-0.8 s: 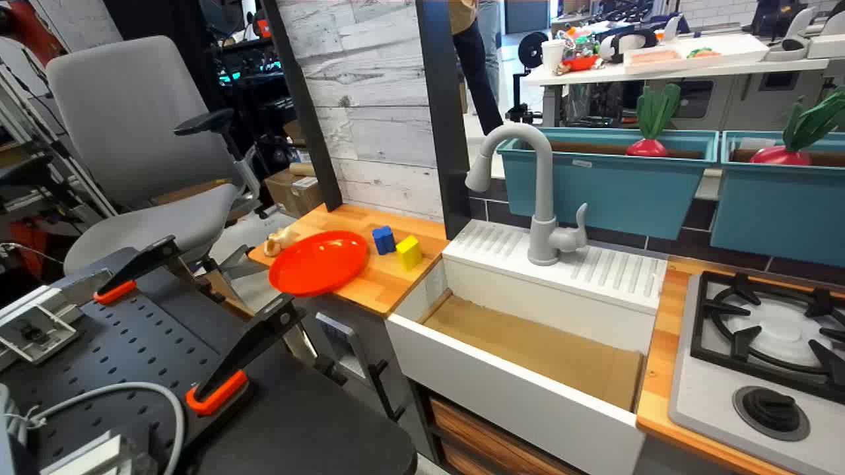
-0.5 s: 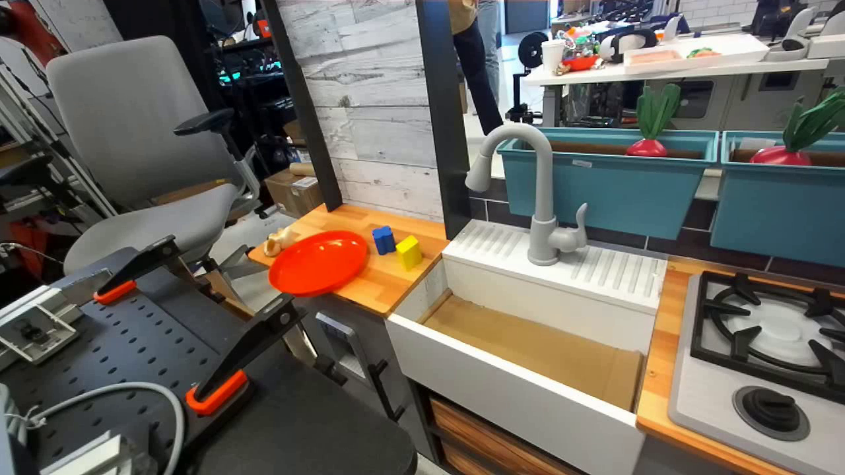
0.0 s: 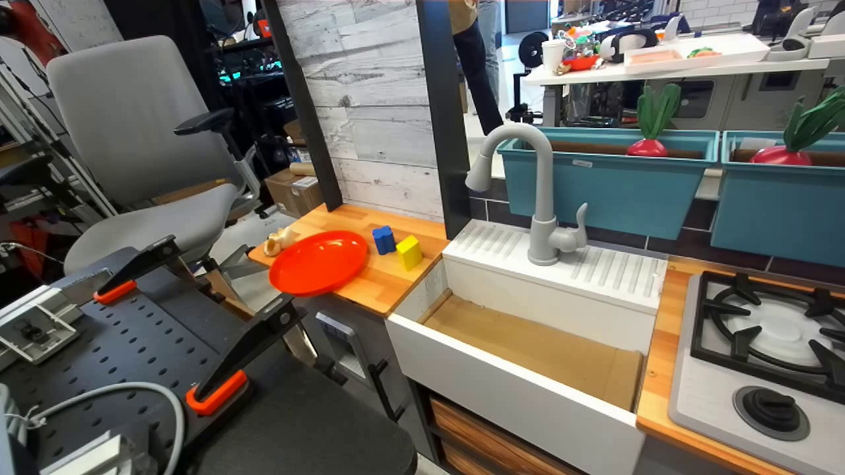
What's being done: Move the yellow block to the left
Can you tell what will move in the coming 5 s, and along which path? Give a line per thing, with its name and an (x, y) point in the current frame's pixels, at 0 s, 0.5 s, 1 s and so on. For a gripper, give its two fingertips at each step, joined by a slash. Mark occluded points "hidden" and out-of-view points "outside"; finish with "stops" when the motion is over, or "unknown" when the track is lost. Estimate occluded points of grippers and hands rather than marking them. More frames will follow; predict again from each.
yellow block: (409, 252) (409, 252) (409, 252) (409, 252) (409, 252) (409, 252) (409, 252) (410, 252) (413, 253) (415, 250) (401, 230)
gripper: outside outside (258, 57)/(218, 61) (342, 113)/(306, 107) (381, 148)/(346, 138) (383, 160)/(349, 149) (403, 218)/(371, 200) (426, 250)/(394, 231) (433, 262)/(404, 244) (428, 254)/(416, 247) (419, 230)/(408, 223)

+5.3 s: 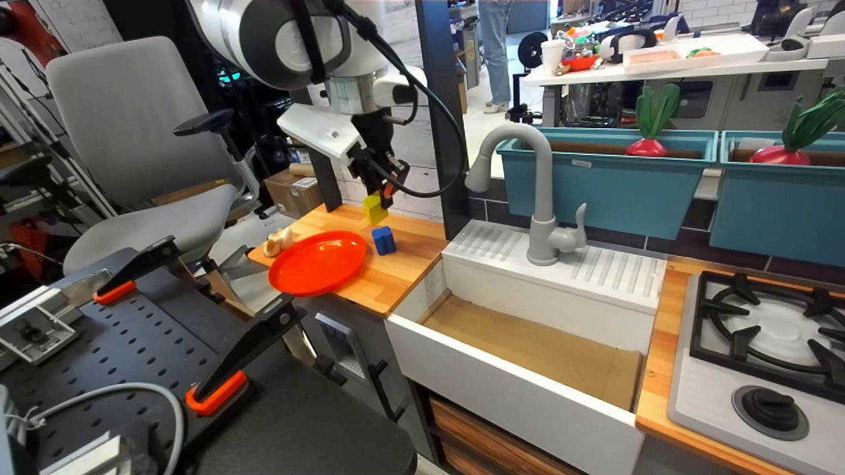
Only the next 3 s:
yellow block: (376, 206) (335, 201) (325, 205) (327, 214) stops
gripper: (387, 206)/(375, 200) (345, 200)/(333, 195) (332, 202)/(322, 198) (337, 215)/(326, 211) (341, 220)/(326, 214) (351, 219)/(321, 207) (342, 217)/(310, 207)

